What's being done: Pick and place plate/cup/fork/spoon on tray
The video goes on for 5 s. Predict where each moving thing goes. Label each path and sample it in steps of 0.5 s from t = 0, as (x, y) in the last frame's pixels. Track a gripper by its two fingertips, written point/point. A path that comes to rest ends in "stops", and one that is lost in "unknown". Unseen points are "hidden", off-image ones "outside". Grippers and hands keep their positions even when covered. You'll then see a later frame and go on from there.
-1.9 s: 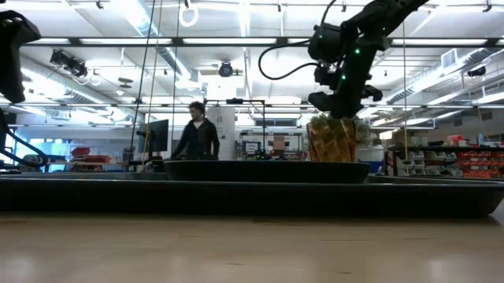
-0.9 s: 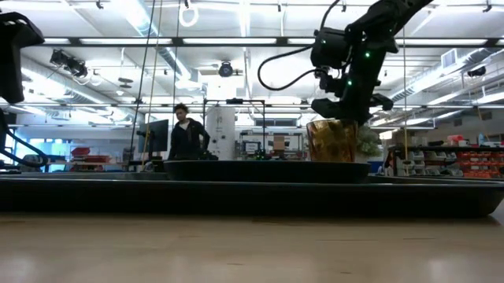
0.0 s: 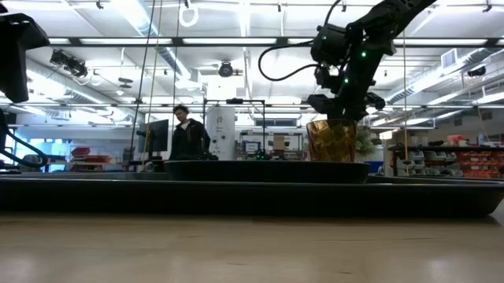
robot's left gripper: (20, 100)/outside (100, 114)/(90, 111) (47, 116)/(52, 127) (14, 176)/(23, 187) outside/(5, 191) outside (29, 157)/(38, 158) (45, 139)/(51, 135) (2, 170)/(19, 170) outside/(5, 174) outside/(3, 200)
robot's right gripper: (330, 132)/(340, 131) (337, 96)/(351, 98) (334, 68)/(345, 75) (351, 62)/(361, 74) (351, 58)/(362, 71) (358, 52)/(366, 67) (360, 53)/(368, 68) (361, 8)/(364, 30) outside outside outside

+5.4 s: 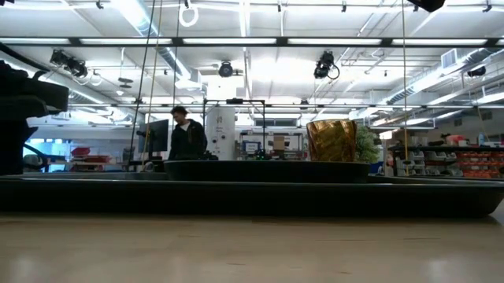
robot's left gripper: (8, 195)/(18, 196) (31, 188)/(32, 188) (41, 162)/(42, 162) (25, 170)/(33, 168) (23, 182)/(38, 180) (3, 202)/(13, 203) outside (55, 100)/(55, 100) (18, 158)/(23, 159) (22, 188)/(31, 189) (25, 199)/(27, 200)
robot's right gripper: outside outside outside outside outside outside outside outside/(345, 6) outside/(350, 10) outside/(350, 10) outside/(356, 6)

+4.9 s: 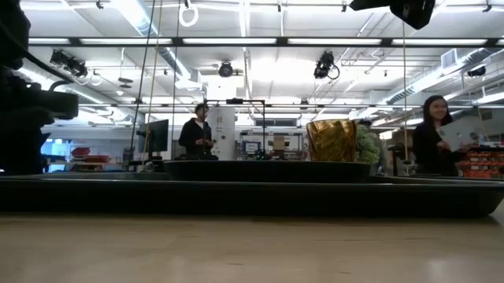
robot's left gripper: (26, 199)/(30, 200) (8, 191)/(8, 191) (28, 130)/(28, 130) outside outside outside outside outside outside outside outside
robot's right gripper: outside/(354, 8) outside/(361, 2) outside/(362, 0) outside outside outside outside/(361, 2) outside/(360, 6) outside/(365, 3) stops

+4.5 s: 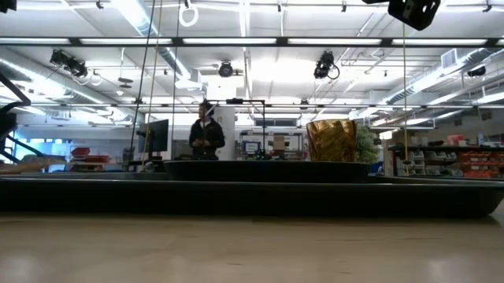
robot's right gripper: outside/(366, 2) outside/(367, 1) outside/(367, 1) outside/(366, 2) outside/(361, 6) (337, 9)/(337, 28) (334, 23)/(333, 41) (352, 13)/(348, 33) (346, 11)/(344, 32) (344, 6)/(343, 29) (344, 6)/(342, 28)

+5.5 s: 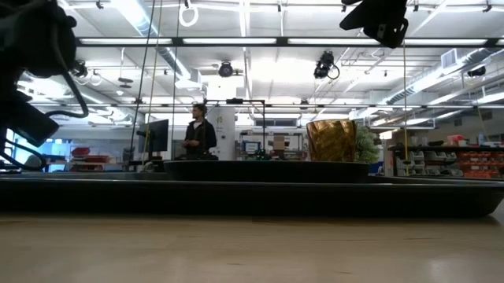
amber faceted cup: (332, 149) (332, 149) (347, 149) (374, 148) (384, 148) (394, 148) (398, 148) stops
dark metal tray: (249, 195) (249, 195) (275, 196) (317, 197) (325, 198) (334, 198) (337, 198) stops
black round plate: (267, 172) (267, 172) (293, 172) (336, 173) (346, 173) (356, 173) (360, 173) stops
wooden-handled spoon: hidden hidden hidden (97, 176) (93, 180) (90, 185) (87, 187) (86, 187) (88, 187) (90, 187) (83, 176)
robot's left gripper: outside outside outside outside (2, 195)/outside (43, 190)/(16, 195) (85, 183)/(55, 182) (68, 189)/(52, 187) (46, 202)/(32, 200) (45, 203)/(32, 202) (53, 175)/(46, 175)
robot's right gripper: (345, 5)/(344, 27) (347, 4)/(345, 27) (348, 5)/(345, 27) (353, 11)/(350, 32) (361, 4)/(357, 27) (360, 4)/(357, 27) (358, 5)/(355, 28) (355, 8)/(353, 30) (354, 9)/(352, 31) (342, 3)/(340, 26) outside

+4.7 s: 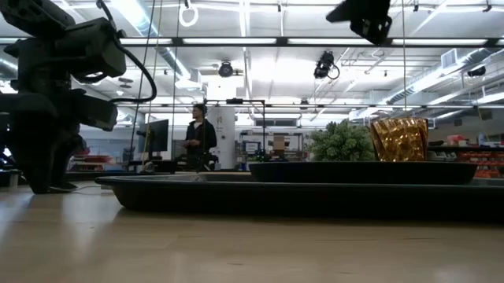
wooden-handled spoon: (90, 188) (79, 167) (91, 159) (133, 84) (150, 27) (193, 103) (209, 156) (208, 166) (207, 170) (207, 175) (208, 180)
robot's left gripper: (49, 199)/(38, 199) (28, 163)/(23, 166) (24, 148)/(19, 148) (68, 88)/(56, 81) (122, 58)/(98, 54) (193, 98)/(172, 108) (230, 150)/(208, 159) (244, 156)/(219, 168) (228, 164)/(207, 169) (237, 155)/(206, 171) (193, 99)/(165, 125)
robot's right gripper: outside/(330, 21) outside outside/(318, 5) outside/(325, 14) outside/(344, 8) outside/(348, 7) outside/(360, 4) outside/(361, 5) outside outside/(361, 11) (331, 9)/(335, 21)

